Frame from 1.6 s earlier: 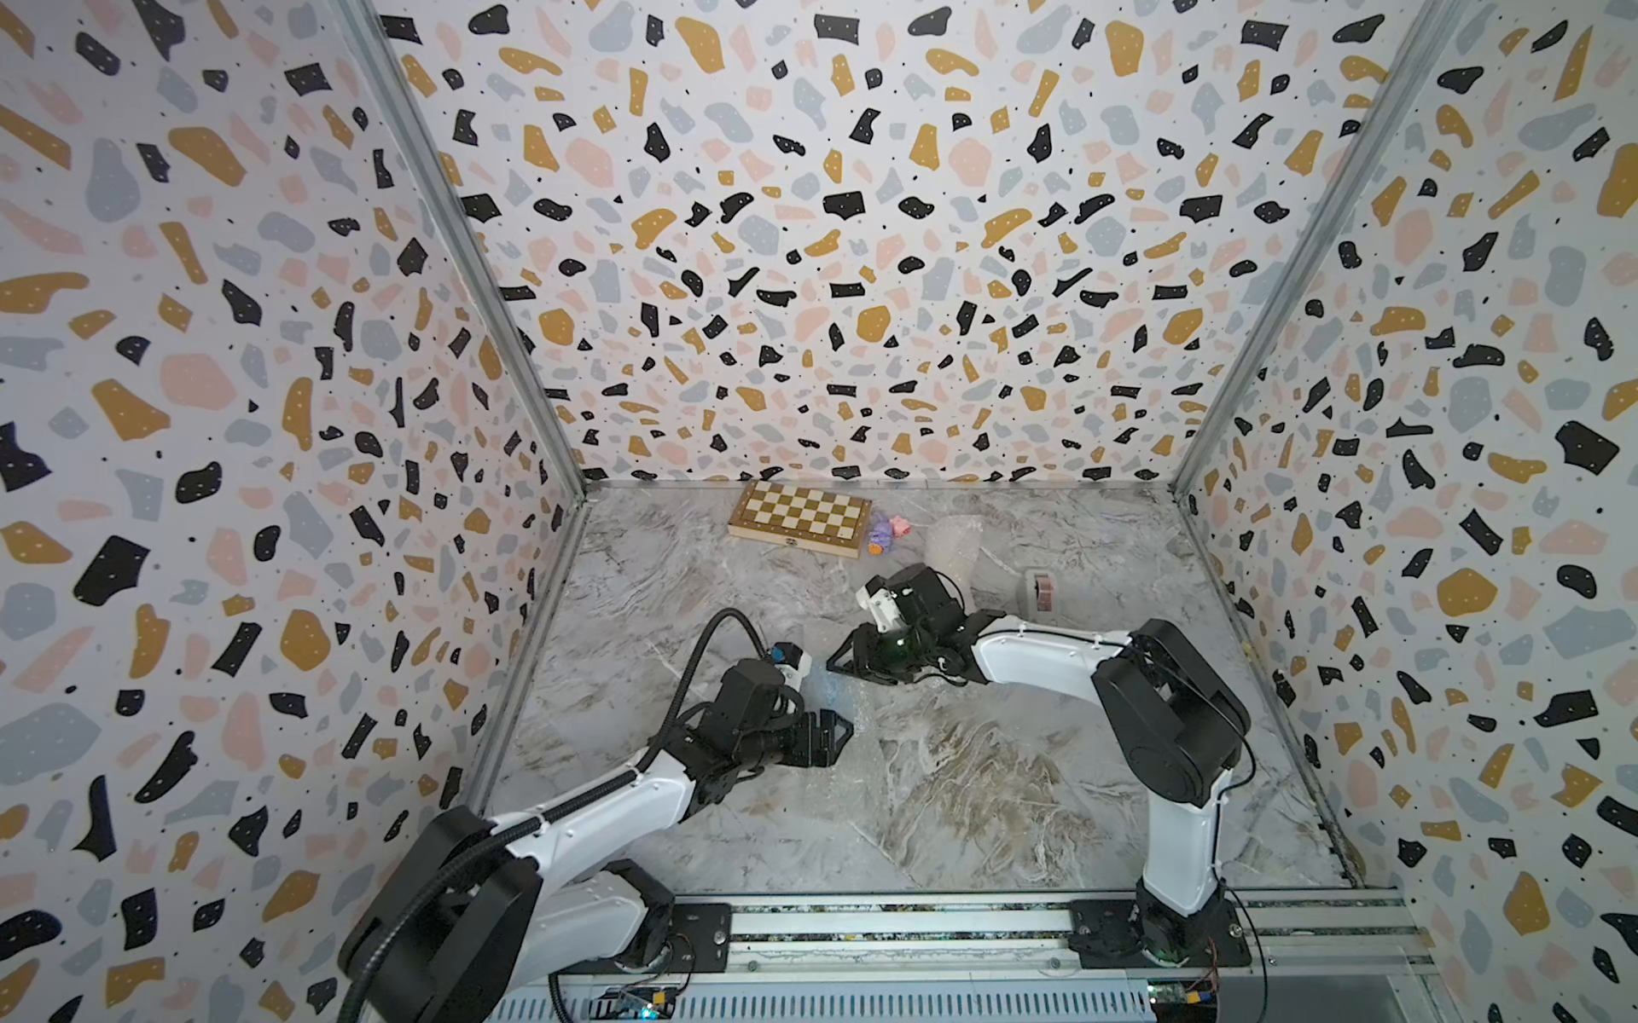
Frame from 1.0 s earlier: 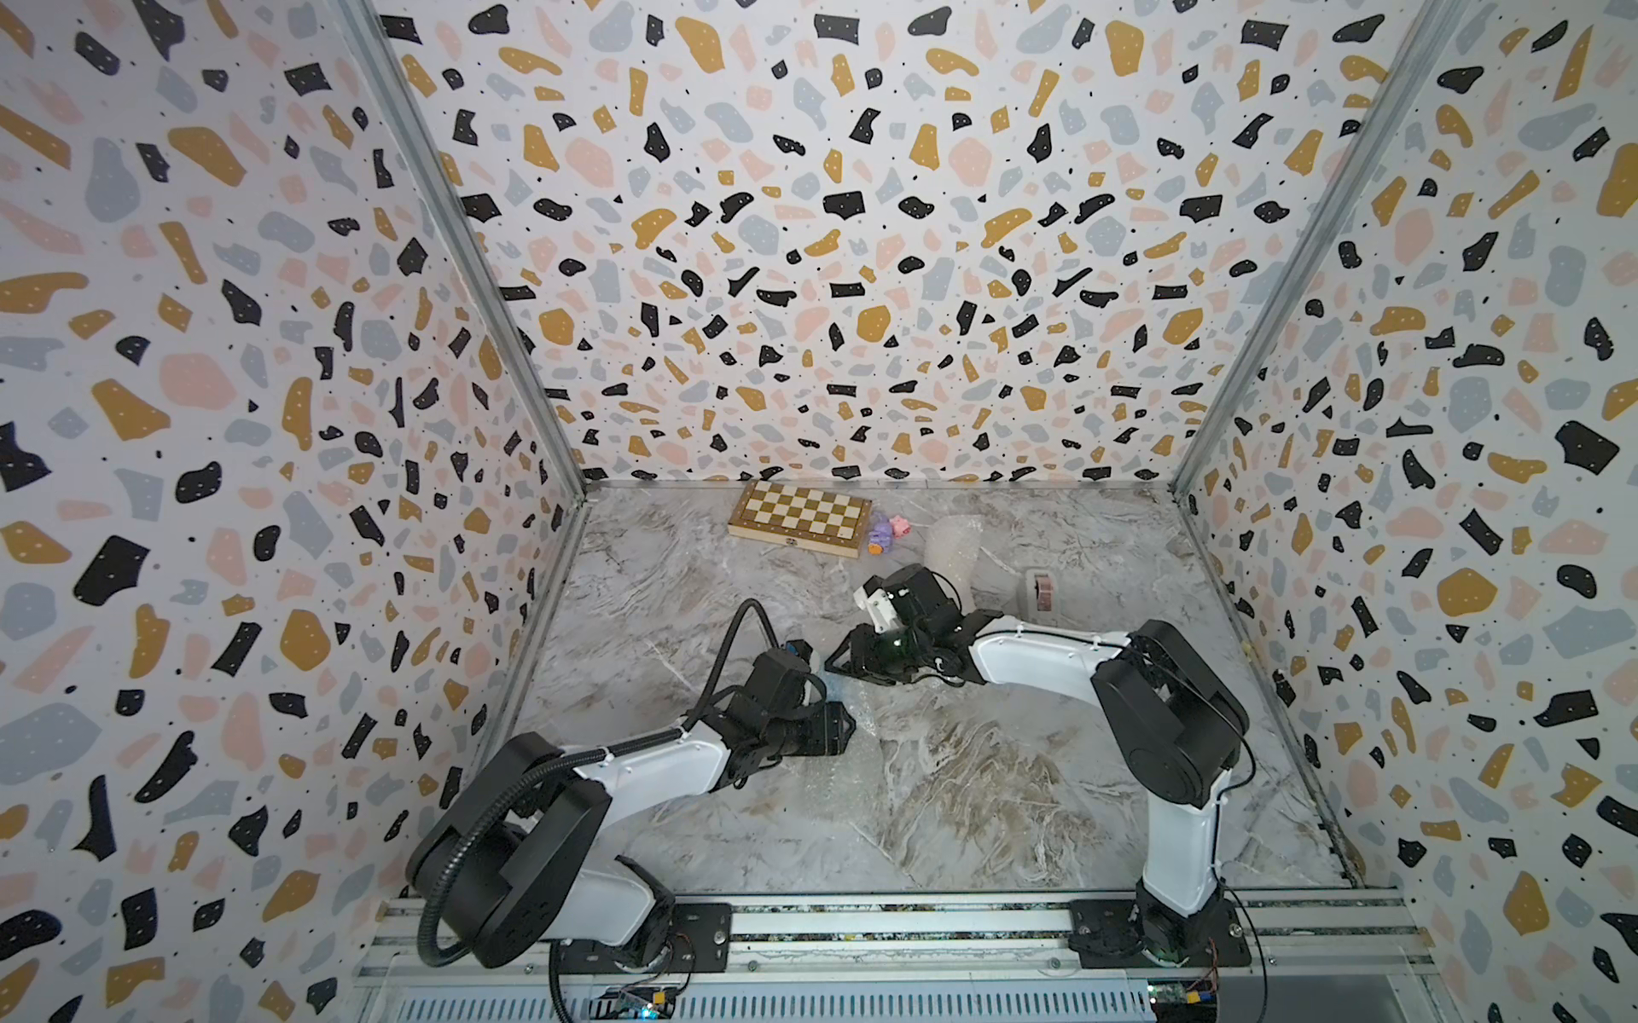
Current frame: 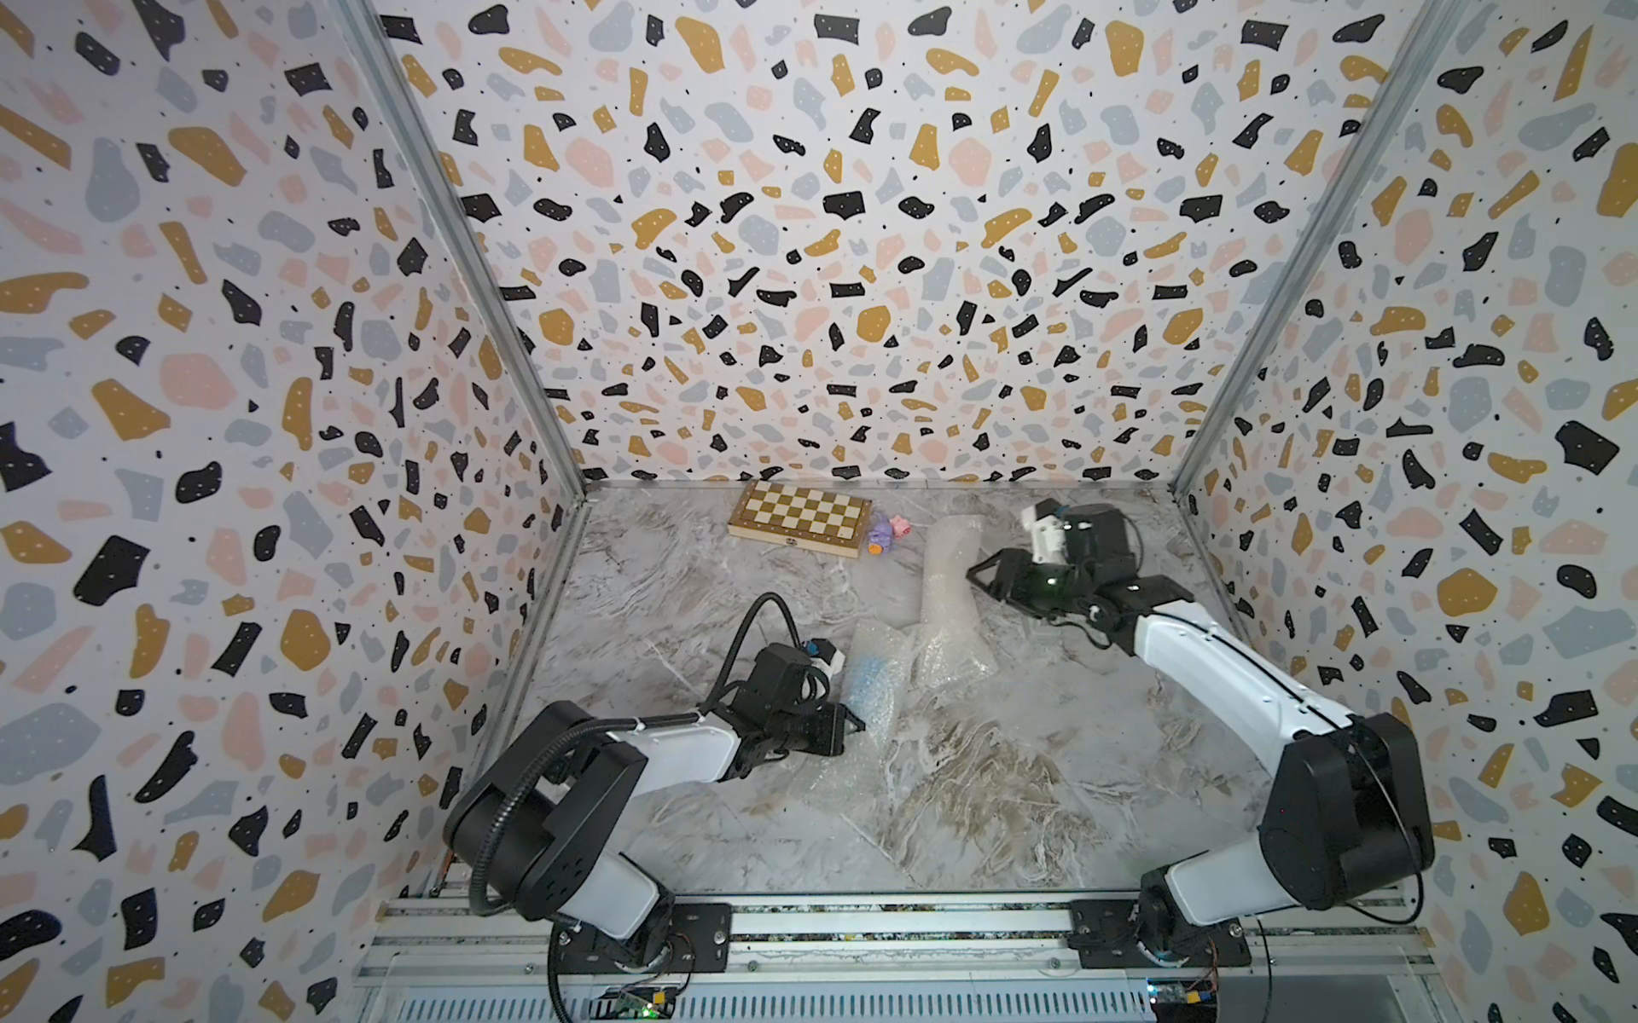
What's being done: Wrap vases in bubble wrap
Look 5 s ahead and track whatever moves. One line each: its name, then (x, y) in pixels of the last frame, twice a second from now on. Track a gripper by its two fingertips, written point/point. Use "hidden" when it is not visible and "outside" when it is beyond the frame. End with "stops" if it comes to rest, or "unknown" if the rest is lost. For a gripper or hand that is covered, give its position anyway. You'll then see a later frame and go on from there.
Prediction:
right gripper: (967, 570)/(983, 591) (1009, 580)/(1023, 599) (1046, 589)/(1059, 606) (1035, 596)/(1045, 610) (1035, 600)/(1044, 611) (1039, 603)/(1047, 610) (1042, 627)/(1049, 635) (1044, 637)/(1049, 642) (1008, 654)/(1013, 660) (951, 684)/(956, 690) (896, 711)/(901, 718)

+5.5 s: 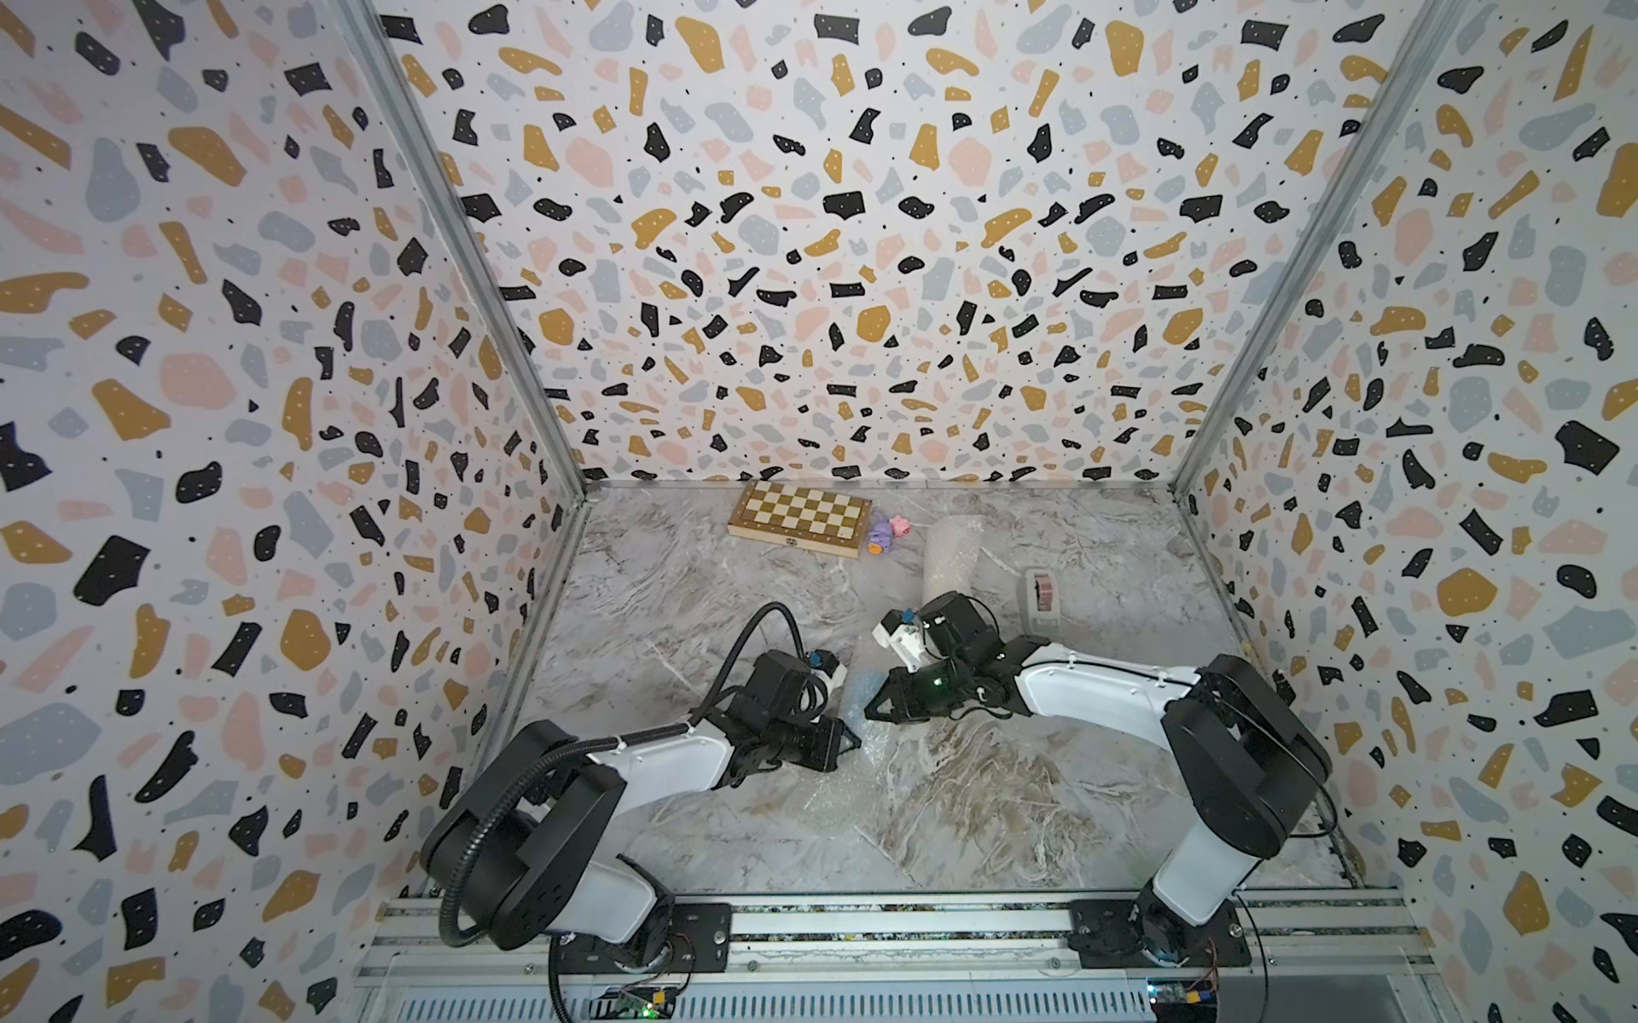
left gripper: (857, 749)/(863, 739) (855, 747)/(860, 737) (855, 747)/(860, 737) (855, 747)/(860, 737) (855, 747)/(860, 737) (853, 745)/(858, 734) (844, 741)/(852, 721) (832, 738)/(844, 704) (822, 734)/(837, 688) (708, 667)/(711, 633) (711, 684)/(709, 649)
right gripper: (865, 708)/(870, 716) (852, 698)/(860, 706) (865, 685)/(875, 693) (852, 708)/(860, 716) (852, 691)/(860, 698) (837, 684)/(847, 692) (876, 650)/(889, 665) (933, 605)/(949, 631) (985, 563)/(1006, 598) (1107, 628)/(1098, 665) (1073, 633)/(1068, 672)

